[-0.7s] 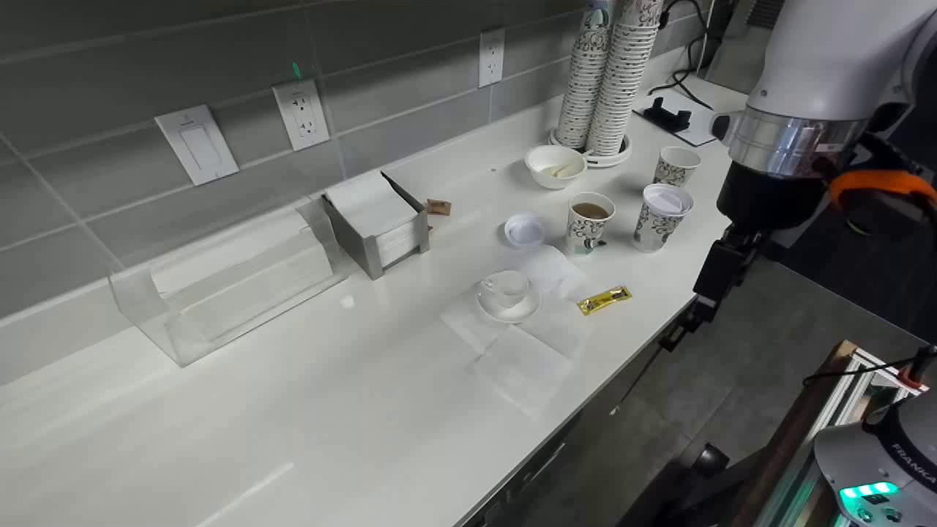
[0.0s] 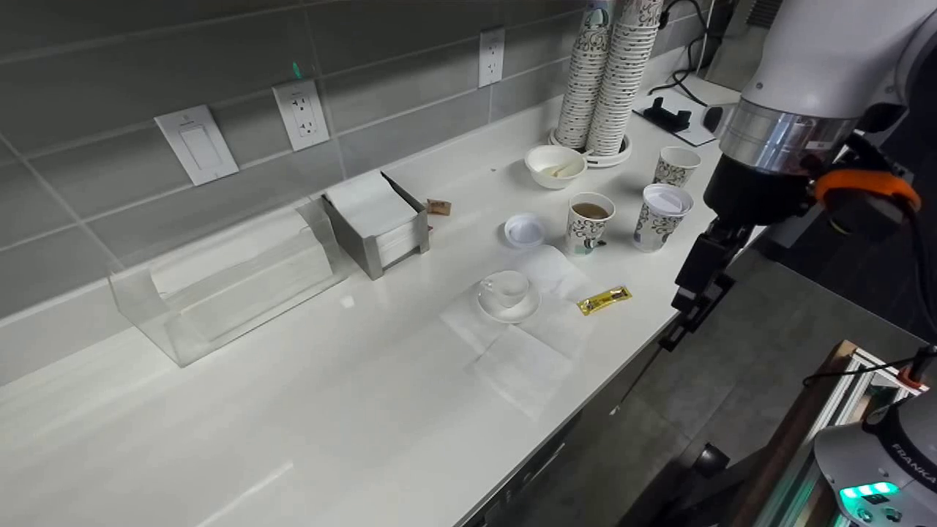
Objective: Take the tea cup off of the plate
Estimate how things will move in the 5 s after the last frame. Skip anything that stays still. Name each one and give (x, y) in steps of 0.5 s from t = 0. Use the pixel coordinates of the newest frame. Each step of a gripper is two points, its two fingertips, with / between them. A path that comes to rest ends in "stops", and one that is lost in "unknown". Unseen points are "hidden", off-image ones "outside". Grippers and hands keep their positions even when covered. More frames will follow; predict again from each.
white tea cup: (507, 288) (507, 288) (507, 288) (507, 288) (507, 288) (507, 288) (507, 288) (507, 288) (503, 299) (493, 325) (484, 349)
gripper: (710, 274)/(682, 304) (621, 255)/(596, 291) (555, 244)/(538, 283) (497, 253)/(484, 295) (481, 252)/(468, 292) (489, 256)/(478, 291) (492, 270)/(484, 293) (488, 282)/(486, 288) (478, 278)/(476, 283) (455, 311)/(455, 317) (455, 353)/(456, 359)

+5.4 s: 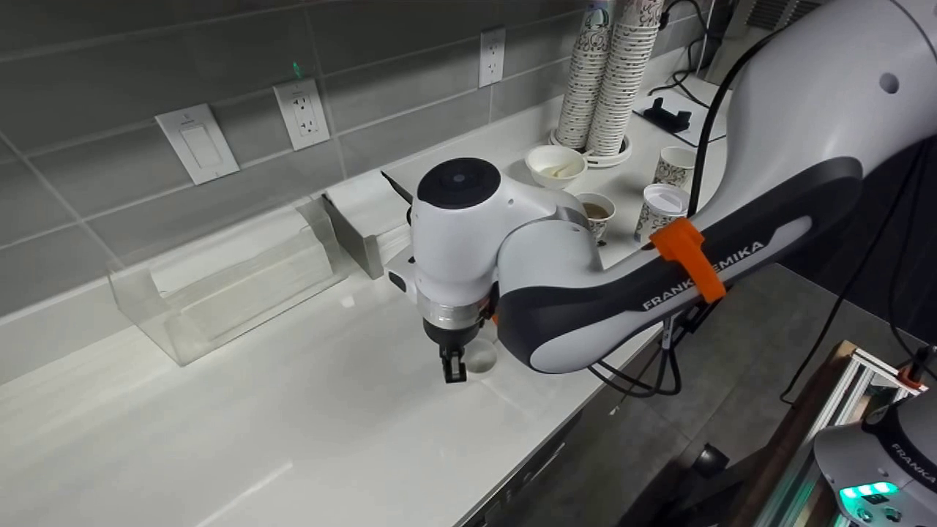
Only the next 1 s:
gripper: (449, 361)/(449, 367) (445, 349)/(447, 371) (447, 285)/(444, 330)

